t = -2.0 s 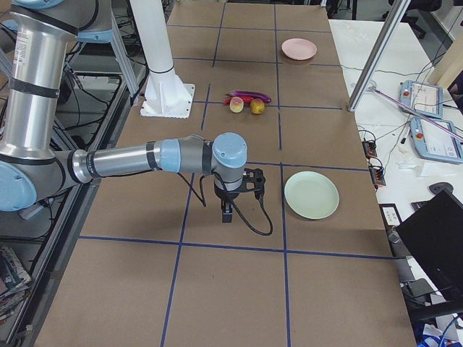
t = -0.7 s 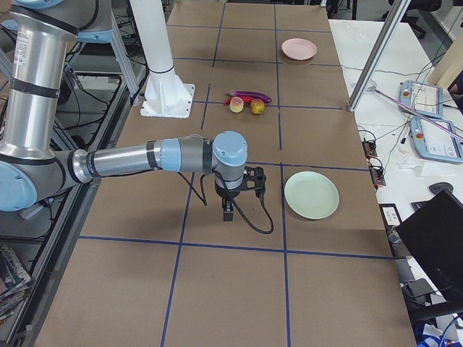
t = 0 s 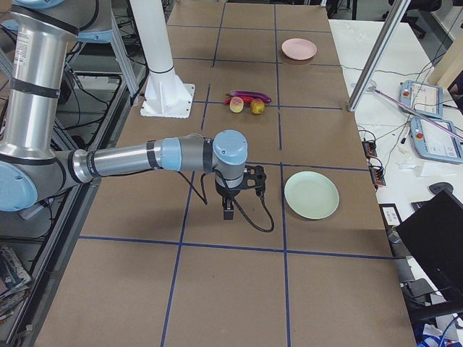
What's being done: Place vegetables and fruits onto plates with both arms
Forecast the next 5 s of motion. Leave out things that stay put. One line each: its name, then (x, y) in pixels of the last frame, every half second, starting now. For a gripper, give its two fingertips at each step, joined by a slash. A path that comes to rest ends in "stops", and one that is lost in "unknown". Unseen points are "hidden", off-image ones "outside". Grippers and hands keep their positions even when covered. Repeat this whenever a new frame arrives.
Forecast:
red-yellow pomegranate: (258, 106) (258, 106) (258, 106) (258, 106) (258, 106) (258, 106) (258, 106) (258, 106) (258, 106) (261, 104) (274, 107)
robot's right gripper: (227, 191)/(228, 215) (233, 176)/(232, 199) (246, 146)/(242, 167) (255, 112)/(248, 129) (252, 99)/(245, 112) (260, 95)/(250, 106) (265, 97)/(253, 105) (265, 99)/(254, 107) (263, 103)/(252, 111) (263, 103)/(253, 110) (278, 103)/(268, 111)

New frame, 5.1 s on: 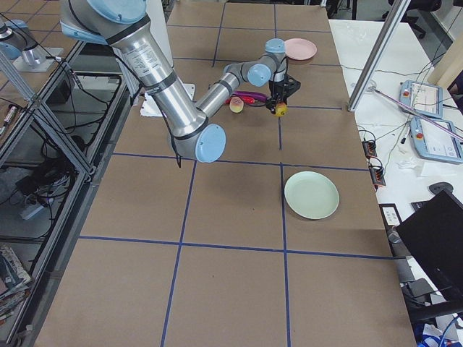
red-yellow pomegranate: (279, 109) (302, 139) (307, 167) (312, 196) (305, 194) (299, 186) stops
purple eggplant: (250, 96) (250, 96) (250, 96) (250, 96) (250, 96) (250, 96) (251, 96) (261, 88) (286, 63) (295, 54) (301, 47)
robot's left gripper: outside (255, 7)/(250, 9) (259, 28)/(256, 32) (256, 62)/(254, 69) (259, 79)/(257, 86) (264, 89)/(262, 97) (262, 96)/(260, 103) (272, 92)/(271, 95) (296, 63)/(296, 66) (309, 42)/(311, 45) (311, 39)/(313, 43)
robot's right gripper: (283, 105)/(273, 113) (307, 136)/(299, 146) (320, 175)/(315, 188) (321, 189)/(316, 204) (324, 179)/(319, 197) (319, 174)/(314, 193) (312, 166)/(307, 185) (307, 164)/(301, 183) (288, 136)/(280, 155) (257, 106)/(247, 121) (241, 92)/(231, 105)

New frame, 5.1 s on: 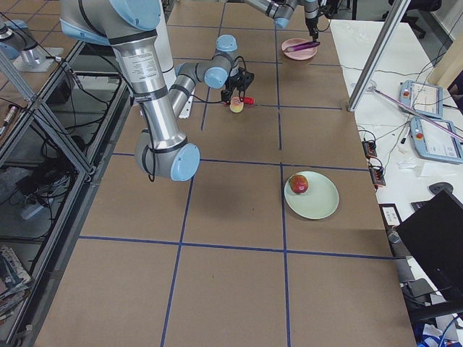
yellow-pink peach: (237, 105) (237, 105) (237, 105) (239, 104) (244, 101) (268, 108) (294, 130) (310, 162) (323, 190) (319, 198) (314, 205)
robot's left gripper: (311, 38)/(313, 43) (312, 31)/(317, 39) (314, 30)/(319, 37) (315, 29)/(320, 37) (308, 41)/(313, 48) (277, 71)/(282, 76) (257, 87)/(262, 93) (253, 90)/(257, 96) (247, 93)/(250, 100) (244, 96)/(246, 103) (246, 99)/(246, 102)
robot's right gripper: (239, 91)/(229, 104) (242, 91)/(232, 101) (243, 95)/(233, 106) (241, 100)/(231, 109) (242, 99)/(234, 107) (271, 96)/(262, 106) (308, 132)/(301, 143) (324, 168)/(318, 180) (325, 183)/(320, 195) (325, 182)/(319, 197) (326, 174)/(320, 189)

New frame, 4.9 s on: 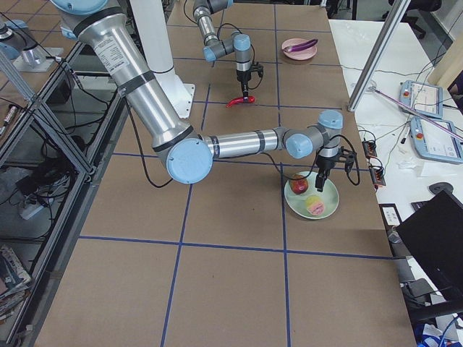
red chili pepper: (241, 100) (260, 81) (278, 61) (296, 44) (302, 49) (305, 52) stops
robot's left gripper: (245, 100)/(246, 102) (263, 80)/(264, 82) (287, 53)/(288, 56) (298, 42)/(299, 45) (305, 43)/(306, 46) (305, 38)/(307, 44) (291, 22)/(291, 27) (273, 5)/(271, 10) outside outside outside
robot's right gripper: (326, 177)/(320, 191) (315, 154)/(309, 172) (288, 160)/(281, 181) (251, 166)/(245, 188) (236, 163)/(232, 185) (234, 163)/(230, 185) (230, 172)/(227, 195) (228, 184)/(225, 208) (224, 191)/(220, 216) (217, 196)/(213, 221) (217, 197)/(213, 222)

